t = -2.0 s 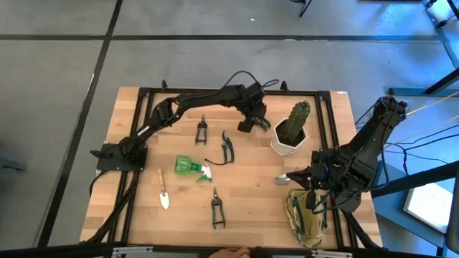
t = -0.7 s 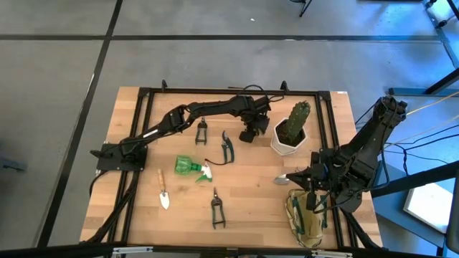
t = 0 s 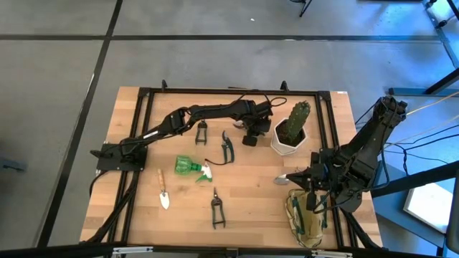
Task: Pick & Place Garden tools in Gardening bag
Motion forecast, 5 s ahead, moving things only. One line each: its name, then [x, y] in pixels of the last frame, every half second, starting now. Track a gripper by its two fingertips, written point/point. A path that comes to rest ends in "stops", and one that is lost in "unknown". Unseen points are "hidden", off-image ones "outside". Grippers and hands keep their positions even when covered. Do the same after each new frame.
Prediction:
dark green pruning shears with strap: [250, 125] [250, 127] [252, 125] [256, 137] [270, 164] [278, 179] stops
robot's left gripper: [258, 133]/[258, 134] [260, 132]/[259, 133] [261, 123]/[261, 125] [261, 145]/[260, 147] [270, 176]/[268, 178] [276, 189]/[273, 190] [275, 189]/[273, 190] [275, 185]/[273, 186] stops
robot's right gripper: [286, 177]/[286, 176] [286, 178]/[286, 178] [286, 180]/[286, 179] [290, 189]/[290, 188] [296, 183]/[296, 182] [296, 183]/[296, 182] [290, 185]/[291, 177] [284, 190]/[283, 175] [283, 193]/[281, 178] [278, 192]/[276, 177] [279, 194]/[276, 178]

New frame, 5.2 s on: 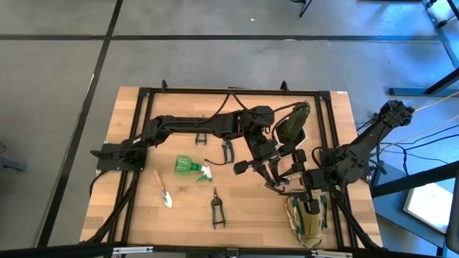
dark green pruning shears with strap: [280, 182] [281, 181] [280, 181] [279, 181] [279, 176] [280, 171] [283, 167] [286, 174] [289, 183] [298, 190] [306, 198]
robot's left gripper: [278, 185]/[275, 186] [279, 184]/[277, 185] [279, 184]/[276, 185] [278, 184]/[276, 185] [280, 170]/[275, 175] [259, 143]/[258, 149] [245, 131]/[245, 134] [256, 145]/[256, 146] [239, 115]/[239, 116] [233, 104]/[233, 104] [237, 120]/[237, 120]
robot's right gripper: [279, 196]/[276, 181] [279, 195]/[276, 180] [279, 192]/[276, 182] [277, 187]/[276, 182] [275, 179]/[274, 175] [279, 173]/[279, 169] [283, 168]/[284, 166] [283, 178]/[283, 176] [288, 187]/[290, 186] [295, 191]/[297, 190] [307, 208]/[310, 207]

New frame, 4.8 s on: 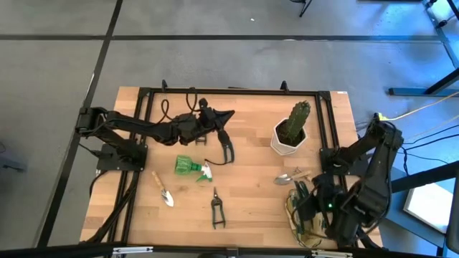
dark green pruning shears with strap: [303, 195] [311, 204] [307, 201] [303, 205] [300, 207] [298, 207] [298, 208] hidden hidden hidden hidden
robot's left gripper: [235, 112]/[235, 112] [237, 133]/[237, 133] [235, 142]/[235, 142] [232, 146]/[232, 146] stops
robot's right gripper: [302, 201]/[305, 200] [312, 212]/[315, 211] [307, 204]/[310, 203] [306, 213]/[309, 212] [308, 214]/[311, 213] [307, 209]/[311, 208] [308, 210]/[311, 209] [309, 213]/[312, 212] [308, 214]/[311, 214] [305, 216]/[308, 215] [305, 218]/[308, 217]

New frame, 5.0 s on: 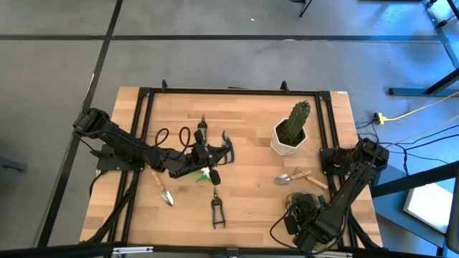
robot's right gripper: [305, 218]/[308, 217] [304, 220]/[307, 219] [303, 220]/[307, 219] [302, 221]/[308, 219] [299, 221]/[310, 218] [301, 218]/[312, 214] [304, 215]/[315, 211] [306, 214]/[316, 209] [295, 206]/[304, 199] [285, 197]/[293, 189] [277, 187]/[283, 176]

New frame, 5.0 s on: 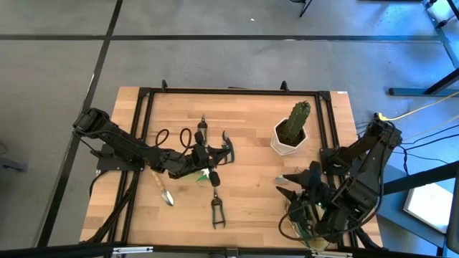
robot's left gripper: [232, 150]/[232, 150] [233, 152]/[233, 152] [240, 160]/[240, 160] [240, 155]/[240, 155] [239, 158]/[239, 159] [239, 157]/[239, 157] [238, 154]/[238, 154] [233, 137]/[233, 137] [236, 146]/[236, 146] [226, 144]/[229, 147] [222, 149]/[227, 153]
robot's right gripper: [276, 187]/[283, 176] [272, 181]/[279, 167] [265, 167]/[272, 155] [249, 173]/[254, 161] [239, 196]/[239, 182] [241, 211]/[237, 197] [247, 192]/[243, 178] [257, 181]/[254, 167] stops

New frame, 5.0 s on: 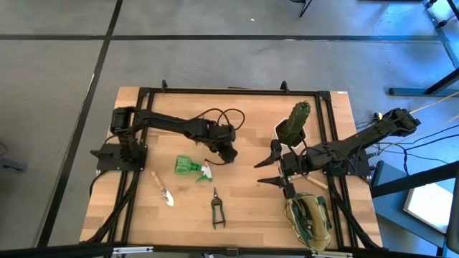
dark green pruning shears with strap: [227, 148] [227, 148] [227, 148] [227, 148] [226, 147] [226, 147] [225, 147] [224, 146] [223, 144] [226, 137] [230, 131]
robot's left gripper: [222, 149]/[227, 153] [222, 146]/[227, 149] [222, 148]/[227, 151] [222, 148]/[227, 152] [221, 147]/[227, 151] [220, 148]/[225, 152] [220, 150]/[225, 153] [221, 151]/[223, 152] [220, 147]/[221, 148] [223, 141]/[224, 142] [225, 135]/[226, 136]

